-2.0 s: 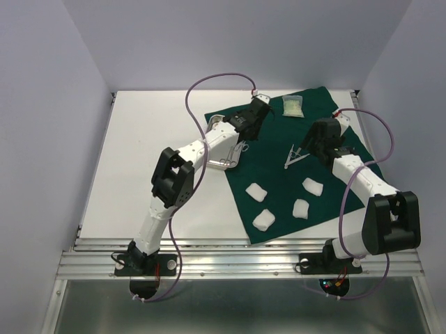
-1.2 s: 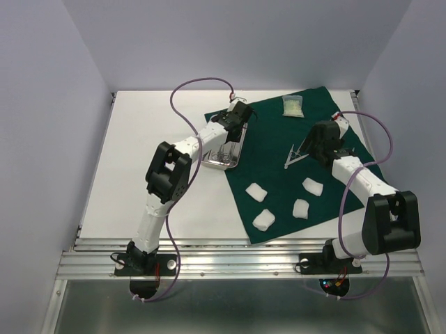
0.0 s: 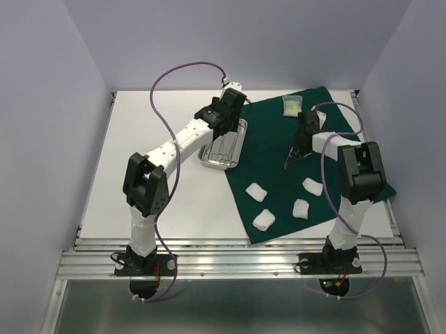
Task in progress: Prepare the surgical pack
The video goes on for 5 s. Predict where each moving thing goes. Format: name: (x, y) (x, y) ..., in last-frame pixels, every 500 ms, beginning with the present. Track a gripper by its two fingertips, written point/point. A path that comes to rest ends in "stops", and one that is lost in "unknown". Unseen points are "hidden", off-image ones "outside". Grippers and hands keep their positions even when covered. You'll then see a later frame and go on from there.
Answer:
small steel scissors: (299, 149) (299, 149) (299, 144) (276, 149) (266, 155) stops
left gripper: (223, 132)/(231, 134) (224, 134)/(232, 135) (224, 134)/(232, 135) (224, 134)/(232, 135) (228, 135)/(236, 137) (240, 142)/(248, 143) (251, 148)/(260, 149) (262, 154)/(270, 155) stops
right gripper: (294, 150)/(300, 154) (296, 150)/(299, 152) (297, 144)/(300, 146) (275, 147)/(278, 149) (272, 144)/(279, 148) (284, 147)/(290, 152) (296, 150)/(302, 155) (307, 152)/(312, 158) stops

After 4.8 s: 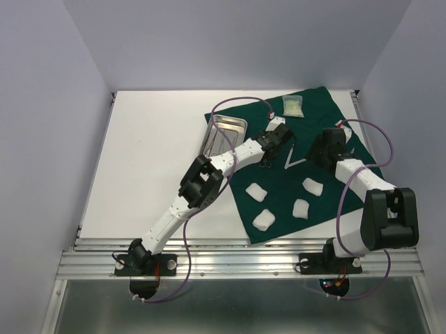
small steel scissors: (266, 155) (266, 155) (263, 146) (254, 137) (224, 134) (216, 143) stops
left gripper: (265, 154)/(268, 155) (264, 154)/(267, 155) (261, 146)/(264, 147) (252, 138)/(254, 138) (222, 135)/(225, 135) (216, 141)/(221, 142) (212, 133)/(220, 134) stops
right gripper: (305, 155)/(311, 161) (305, 155)/(311, 161) (306, 155)/(312, 160) (307, 154)/(312, 160) (306, 154)/(312, 160) (304, 154)/(310, 159) (293, 154)/(299, 158) (286, 155)/(291, 157) (286, 153)/(289, 154) (282, 153)/(285, 153) (278, 152)/(281, 153)

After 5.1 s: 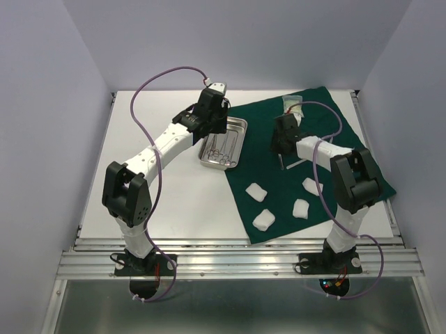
steel tweezers: (280, 157) (279, 156) (279, 156) (278, 155) (277, 154) (277, 154) (277, 156) (273, 157) (264, 157) stops
left gripper: (210, 132)/(218, 134) (215, 134)/(224, 136) (221, 137)/(229, 138) (226, 139)/(235, 140) (228, 139)/(237, 141) (228, 140)/(236, 141) (228, 140)/(236, 141) (228, 140)/(236, 141) (228, 140)/(237, 141) (252, 151)/(261, 153) (259, 155)/(267, 157)
right gripper: (277, 152)/(280, 152) (277, 151)/(281, 152) (277, 150)/(283, 152) (277, 149)/(284, 152) (276, 155)/(283, 158) (275, 159)/(281, 161) (275, 158)/(279, 159) (271, 157)/(274, 158) (264, 156)/(266, 157) (302, 152)/(309, 157) (303, 156)/(309, 161)

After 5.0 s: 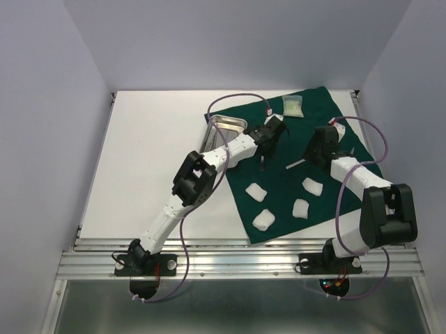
steel tweezers: (263, 158) (263, 158) (254, 155) (233, 146) (217, 143) (212, 145) stops
steel tweezers: (298, 162) (298, 162) (298, 162) (298, 162) (298, 162) (298, 162) (298, 162) (298, 161) (295, 156) (292, 152) (290, 161)
left gripper: (259, 155)/(267, 157) (261, 157)/(266, 159) (254, 155)/(256, 156) (232, 146)/(235, 146) (219, 139)/(225, 141) (218, 135)/(226, 137) (218, 132)/(227, 134) stops
right gripper: (303, 156)/(309, 161) (303, 156)/(309, 161) (303, 157)/(309, 161) (303, 157)/(309, 161) (302, 157)/(308, 162) (300, 157)/(305, 163) (299, 157)/(303, 161) (301, 156)/(303, 158) (295, 154)/(298, 155) (292, 151)/(295, 152) (303, 141)/(310, 145)

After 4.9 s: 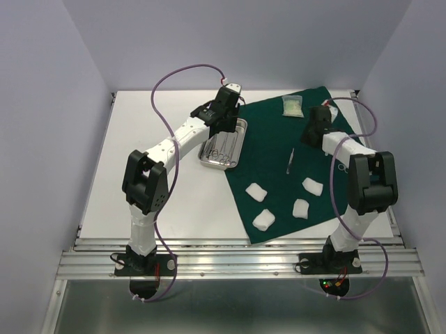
pointed steel scissors: (346, 161) (346, 161) (346, 161) (346, 161) (346, 161) (347, 159) (330, 152) (312, 146) (295, 140) (282, 145) (268, 150)
left gripper: (221, 131)/(229, 132) (221, 132)/(229, 133) (220, 132)/(229, 134) (220, 132)/(229, 134) (217, 140)/(226, 141) (217, 142)/(226, 143) (218, 141)/(226, 142) (218, 140)/(227, 141) (219, 138)/(227, 140) (229, 136)/(238, 138) (240, 134)/(248, 136)
right gripper: (301, 141)/(307, 145) (313, 143)/(319, 147) (325, 145)/(331, 150) (325, 147)/(331, 151) (343, 150)/(350, 154) (344, 156)/(348, 158) (328, 150)/(331, 152) (311, 143)/(314, 145) (295, 137)/(297, 139) (297, 135)/(300, 139) (298, 134)/(304, 138)

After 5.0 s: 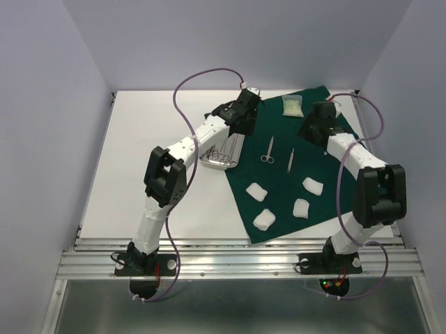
pointed steel scissors: (268, 150) (268, 150) (268, 150) (268, 150) (267, 152) (262, 156) stops
left gripper: (240, 134)/(248, 136) (256, 142)/(264, 144) (266, 149)/(273, 151) (266, 154)/(270, 156) (264, 153)/(267, 155) (259, 143)/(263, 145) (258, 148)/(262, 152) (258, 154)/(262, 161) stops
right gripper: (298, 134)/(304, 138) (311, 143)/(317, 148) (319, 149)/(325, 154) (318, 151)/(323, 156) stops

